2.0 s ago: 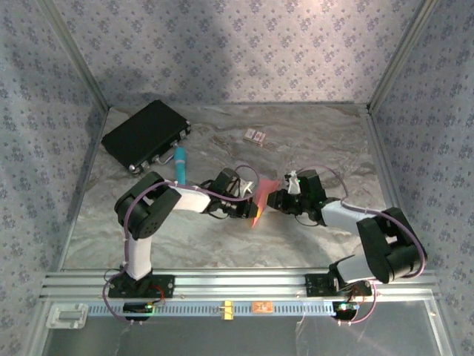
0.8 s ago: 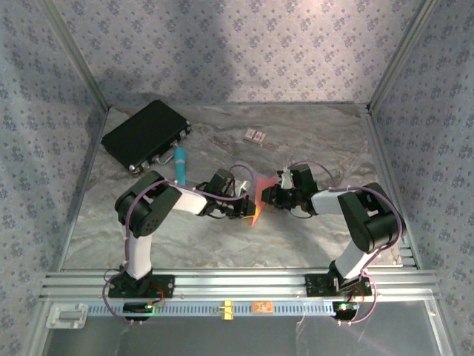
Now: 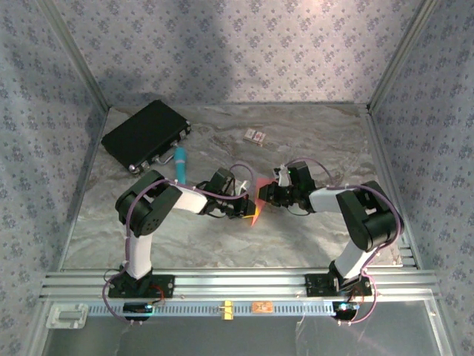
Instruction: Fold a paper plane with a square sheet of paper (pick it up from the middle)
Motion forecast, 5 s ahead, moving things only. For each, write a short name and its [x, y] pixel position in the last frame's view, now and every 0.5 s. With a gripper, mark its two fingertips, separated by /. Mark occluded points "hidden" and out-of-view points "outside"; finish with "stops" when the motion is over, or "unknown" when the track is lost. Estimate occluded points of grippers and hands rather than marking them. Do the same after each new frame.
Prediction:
robot's left gripper: [257, 214]/[257, 214] [257, 214]/[257, 214] [257, 214]/[258, 214] [256, 217]/[257, 217] [254, 220]/[256, 219] [253, 223]/[254, 222] [252, 225]/[252, 225] [251, 227]/[251, 227] [244, 231]/[245, 231] [260, 211]/[260, 211] [257, 217]/[258, 217]

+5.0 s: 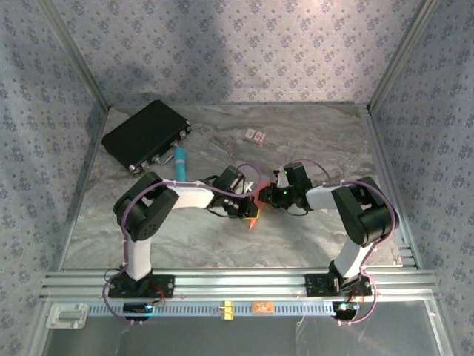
robot's left gripper: [258, 217]/[258, 217] [256, 222]/[256, 222] [251, 227]/[252, 227] [250, 224]/[252, 224] [255, 224]/[257, 224] [250, 230]/[253, 230] [246, 237]/[246, 237] [250, 219]/[250, 219] [257, 214]/[257, 214] [254, 219]/[254, 219] [254, 220]/[254, 220]

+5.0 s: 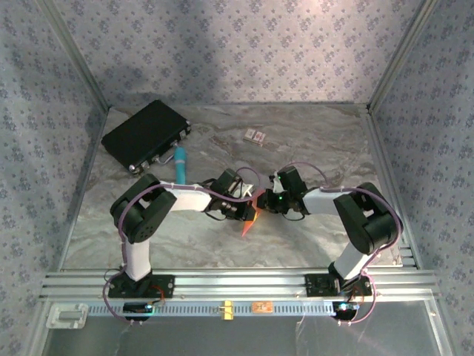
robot's left gripper: [254, 220]/[254, 220] [254, 220]/[254, 220] [254, 220]/[254, 220] [254, 219]/[255, 219] [250, 224]/[250, 224] [249, 224]/[249, 224] [249, 224]/[249, 224] [249, 224]/[249, 224] [249, 224]/[249, 224] [245, 225]/[245, 225] [247, 220]/[248, 220]
robot's right gripper: [257, 205]/[259, 205] [266, 194]/[268, 195] [275, 185]/[278, 187] [261, 196]/[262, 197] [262, 200]/[262, 200] [260, 197]/[261, 197] [254, 215]/[254, 215] [261, 199]/[262, 200] [257, 203]/[258, 204] stops

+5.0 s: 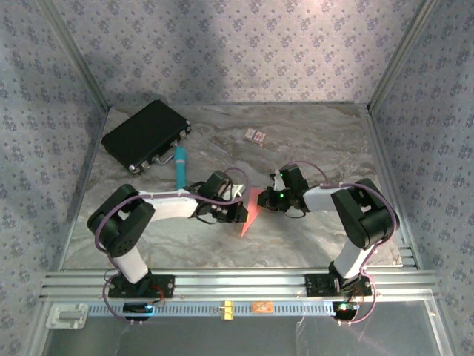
robot's left gripper: [247, 220]/[248, 220] [256, 221]/[257, 221] [251, 223]/[253, 223] [235, 208]/[239, 207] [240, 209]/[245, 208] [242, 216]/[247, 215] [244, 219]/[249, 218] [247, 220]/[252, 220] [250, 220]/[254, 219] stops
robot's right gripper: [257, 203]/[258, 203] [257, 203]/[258, 203] [257, 202]/[258, 203] [262, 195]/[265, 196] [269, 209]/[272, 210] [269, 211]/[272, 212] [265, 211]/[269, 212] [262, 210]/[265, 212] [263, 213]/[266, 214] [263, 213]/[266, 214] [267, 210]/[270, 211]

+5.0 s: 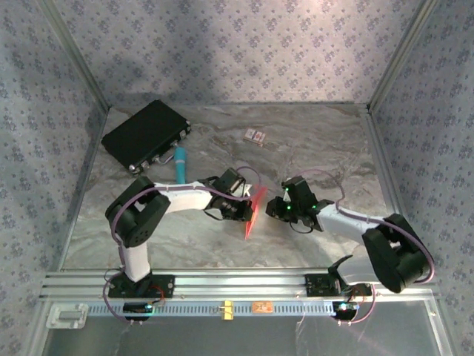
red folded paper plane: [253, 208] [241, 197] [237, 203] stops
robot's left gripper: [251, 219]/[251, 219] [237, 207]/[237, 207] [233, 209]/[233, 209] [236, 210]/[236, 210] [237, 210]/[237, 211] [232, 204]/[241, 206] [230, 206]/[241, 208] [232, 208]/[241, 210] [235, 209]/[239, 210] stops
robot's right gripper: [267, 210]/[271, 211] [271, 209]/[274, 210] [270, 210]/[274, 212] [253, 200]/[259, 203] [248, 201]/[251, 202] stops

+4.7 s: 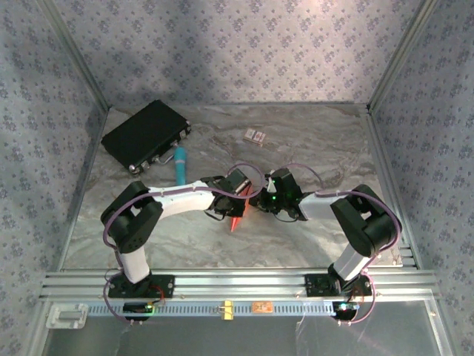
red folded paper plane: [240, 205] [239, 203] [237, 202] [237, 201] [237, 201] [236, 200] [237, 200] [236, 199] [236, 198] stops
robot's left gripper: [236, 211]/[238, 211] [234, 210]/[235, 210] [234, 209]/[234, 209] [232, 208]/[233, 208] [231, 209]/[233, 209] [232, 209]/[235, 209] [231, 209]/[237, 209] [231, 209]/[239, 208] [230, 208]/[240, 207] [226, 202]/[237, 201] [167, 176]/[193, 169]
robot's right gripper: [248, 201]/[249, 202] [254, 196]/[258, 198] [264, 200]/[268, 202] [264, 201]/[268, 203] [264, 201]/[268, 203] [264, 201]/[268, 204] [264, 201]/[269, 204] [266, 200]/[271, 203] [267, 201]/[272, 204] [279, 193]/[288, 197] [315, 168]/[338, 173]

